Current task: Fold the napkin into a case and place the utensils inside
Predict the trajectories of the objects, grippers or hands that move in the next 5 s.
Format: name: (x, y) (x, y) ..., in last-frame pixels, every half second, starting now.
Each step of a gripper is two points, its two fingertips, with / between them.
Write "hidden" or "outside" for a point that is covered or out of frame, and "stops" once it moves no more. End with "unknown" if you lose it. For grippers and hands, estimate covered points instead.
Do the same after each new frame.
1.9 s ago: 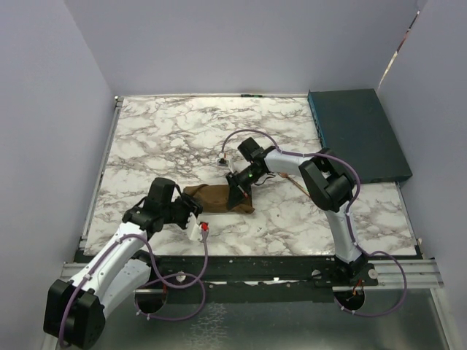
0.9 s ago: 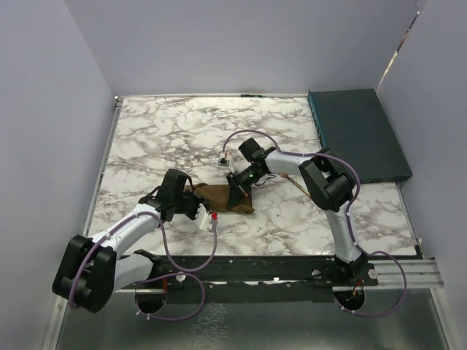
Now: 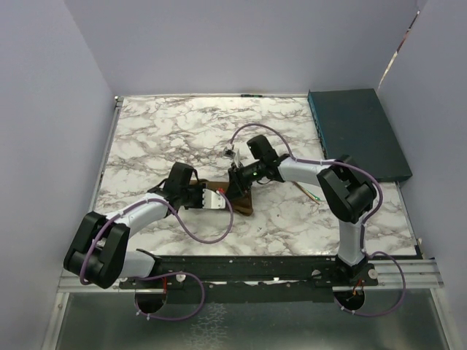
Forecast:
robot's left gripper: (205, 197)/(205, 197) (206, 196)/(206, 197) (206, 195)/(206, 195) (206, 194)/(206, 195) (206, 194)/(206, 195) (206, 194)/(206, 195) (206, 194)/(206, 195) (205, 194)/(206, 194) (204, 190)/(204, 192) (190, 173)/(195, 179) (189, 179)/(194, 186)
robot's right gripper: (224, 200)/(226, 196) (217, 193)/(219, 188) (224, 203)/(231, 189) (218, 191)/(227, 177) (241, 150)/(254, 143) (210, 180)/(217, 175) (208, 196)/(215, 191) (207, 200)/(213, 193) (210, 197)/(210, 197) stops

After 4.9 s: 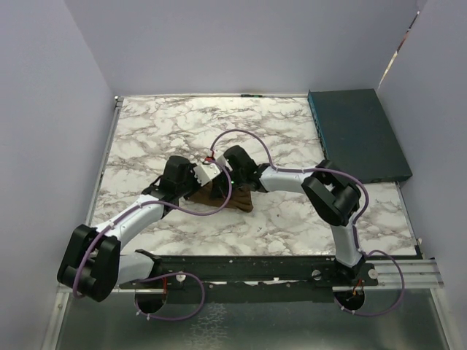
robot's left gripper: (190, 178)/(195, 185) (185, 179)/(191, 187) (187, 181)/(187, 182) (188, 188)/(188, 188) (188, 192)/(188, 192) (189, 194)/(190, 195) (193, 194)/(193, 195) (196, 192)/(196, 192) (197, 186)/(199, 193) (200, 190)/(201, 194) (198, 208)/(198, 209)
robot's right gripper: (210, 197)/(210, 197) (211, 200)/(211, 200) (210, 201)/(210, 201) (209, 202)/(209, 202) (204, 201)/(204, 201) (210, 197)/(210, 197) (200, 197)/(200, 197) (209, 198)/(209, 198) (209, 201)/(209, 201) stops

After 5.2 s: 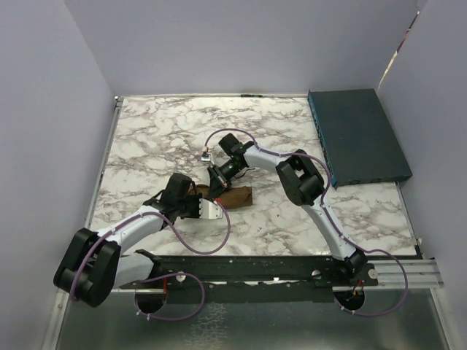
robot's left gripper: (200, 204)/(200, 205) (205, 203)/(205, 205) (202, 197)/(202, 198) (202, 197)/(202, 197) (201, 197)/(201, 197) (201, 197)/(201, 198) (201, 198)/(201, 199) (201, 198)/(201, 199) (204, 193)/(204, 197) (219, 199)/(219, 203) (220, 190)/(220, 192)
robot's right gripper: (209, 202)/(209, 202) (209, 203)/(209, 203) (209, 203)/(209, 203) (215, 196)/(217, 196) (230, 199)/(232, 199) (237, 194)/(237, 194) (235, 192)/(235, 192) (230, 185)/(230, 185) (230, 190)/(230, 190) stops

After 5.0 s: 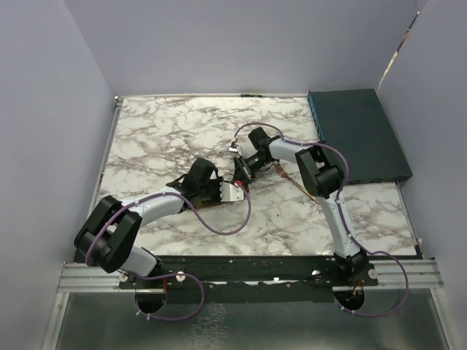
robot's left gripper: (220, 189)/(220, 192) (218, 192)/(218, 194) (217, 192)/(217, 193) (217, 191)/(218, 193) (217, 190)/(217, 192) (217, 190)/(217, 191) (216, 190)/(217, 191) (216, 189)/(217, 190) (215, 188)/(216, 189) (206, 173)/(212, 183) (177, 180)/(187, 193)
robot's right gripper: (230, 191)/(230, 191) (228, 185)/(231, 188) (244, 167)/(248, 167) (235, 190)/(235, 190) (229, 187)/(229, 187) (231, 187)/(231, 187) (234, 185)/(235, 184) (237, 185)/(237, 185) (223, 195)/(223, 194) (223, 193)/(223, 193) (219, 193)/(220, 193)

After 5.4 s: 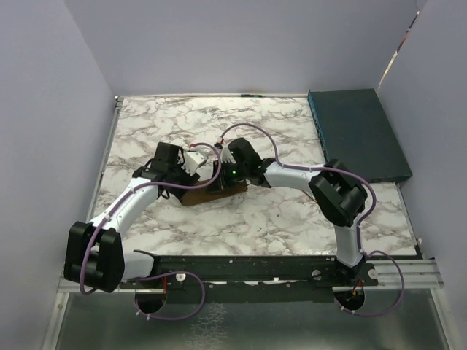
robot's left gripper: (176, 181)/(186, 191) (179, 184)/(186, 190) (182, 188)/(184, 191) (183, 190)/(184, 190) (186, 195)/(186, 195) (185, 197)/(186, 198) (187, 193)/(187, 194) (187, 193)/(187, 194) (182, 168)/(193, 191) (182, 185)/(181, 210) (187, 189)/(179, 210)
robot's right gripper: (207, 191)/(208, 191) (197, 198)/(198, 198) (190, 196)/(191, 196) (188, 196)/(189, 196) (188, 195)/(190, 195) (192, 194)/(194, 194) (190, 182)/(192, 183) (189, 190)/(190, 190) stops

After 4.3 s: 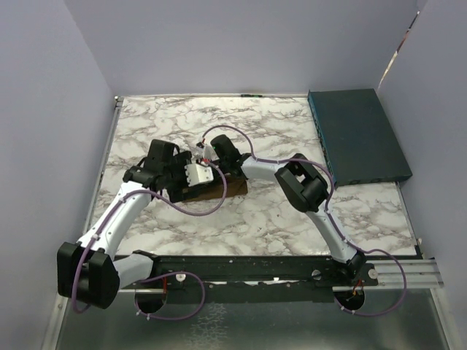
brown cloth napkin: (214, 188) (215, 188) (216, 187) (218, 185) (220, 182) (222, 179) (223, 182) (223, 185) (223, 187) (228, 217) (226, 211)
robot's left gripper: (182, 167)/(187, 193) (185, 183)/(180, 207) (189, 189)/(183, 203) (189, 190)/(188, 193) (190, 191)/(189, 194) (192, 187)/(192, 191) (194, 185)/(194, 188) (193, 184)/(193, 187) (195, 182)/(195, 184) (196, 211)/(196, 213) (194, 208)/(195, 209)
robot's right gripper: (191, 191)/(192, 191) (192, 192)/(193, 192) (192, 191)/(193, 192) (194, 188)/(195, 188) (220, 160)/(233, 158) (249, 148)/(268, 139) (233, 202)/(239, 178) (231, 190)/(233, 179) (237, 193)/(237, 193) (242, 218)/(242, 217) (237, 208)/(237, 198)

